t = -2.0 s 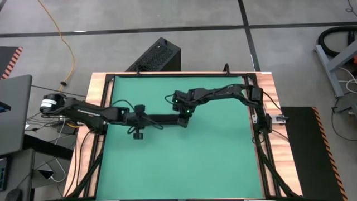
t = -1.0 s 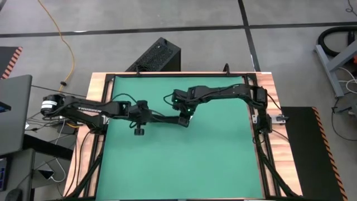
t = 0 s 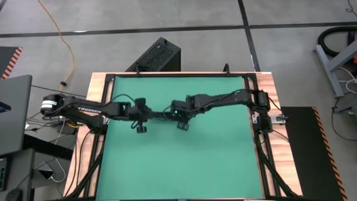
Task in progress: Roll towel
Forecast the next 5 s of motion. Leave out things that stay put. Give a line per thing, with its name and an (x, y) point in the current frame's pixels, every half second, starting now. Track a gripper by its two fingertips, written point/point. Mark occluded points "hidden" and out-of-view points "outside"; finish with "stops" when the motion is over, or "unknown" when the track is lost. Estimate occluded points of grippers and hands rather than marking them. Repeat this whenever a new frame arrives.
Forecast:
black towel with white tag: (165, 116) (164, 129) (165, 131) (165, 131) (166, 129) stops
robot's left gripper: (151, 114)/(151, 114) (151, 129)/(151, 129) (151, 134)/(151, 134) (150, 130)/(150, 130) (150, 127)/(150, 127) (145, 118)/(145, 120) (149, 117)/(150, 118) (156, 123)/(156, 123) (158, 119)/(158, 119) (158, 121)/(158, 121) (157, 122)/(157, 122)
robot's right gripper: (183, 113)/(183, 112) (183, 128)/(183, 127) (182, 136)/(182, 135) (181, 135)/(182, 134) (182, 132)/(182, 131) (182, 132)/(183, 131) (182, 132)/(182, 131) (181, 132)/(181, 131) (181, 132)/(181, 131) (180, 131)/(180, 130) (181, 130)/(182, 126)

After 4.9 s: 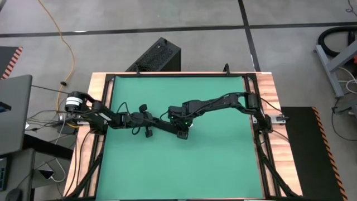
robot's left gripper: (157, 122)/(157, 122) (157, 122)/(157, 122) (157, 122)/(157, 122) (159, 122)/(159, 122) (162, 117)/(162, 117) (163, 114)/(163, 114) (164, 117)/(164, 117) (164, 119)/(164, 119) (163, 120)/(163, 120) (163, 120)/(163, 120) (167, 121)/(167, 121)
robot's right gripper: (180, 131)/(181, 127) (175, 129)/(175, 124) (172, 124)/(172, 123) (172, 128)/(172, 127) (179, 124)/(179, 123) (178, 123)/(179, 122) (179, 122)/(179, 122) (178, 124)/(178, 123) (173, 125)/(174, 124) (177, 125)/(177, 125) (180, 126)/(180, 126)

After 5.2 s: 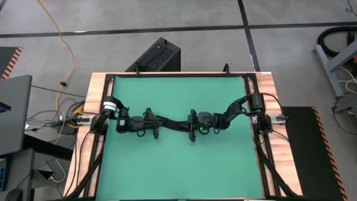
robot's left gripper: (166, 121)/(166, 121) (166, 122)/(166, 122) (161, 119)/(161, 119) (156, 115)/(156, 115) (158, 122)/(158, 122) (145, 101)/(145, 101) (127, 92)/(127, 92) (136, 100)/(136, 100) (137, 102)/(137, 102) stops
robot's right gripper: (180, 128)/(180, 127) (179, 129)/(179, 128) (179, 129)/(179, 129) (178, 128)/(178, 127) (176, 127)/(175, 125) (205, 112)/(203, 109) (221, 103)/(221, 100) (223, 107)/(224, 104) (224, 103)/(225, 101) stops

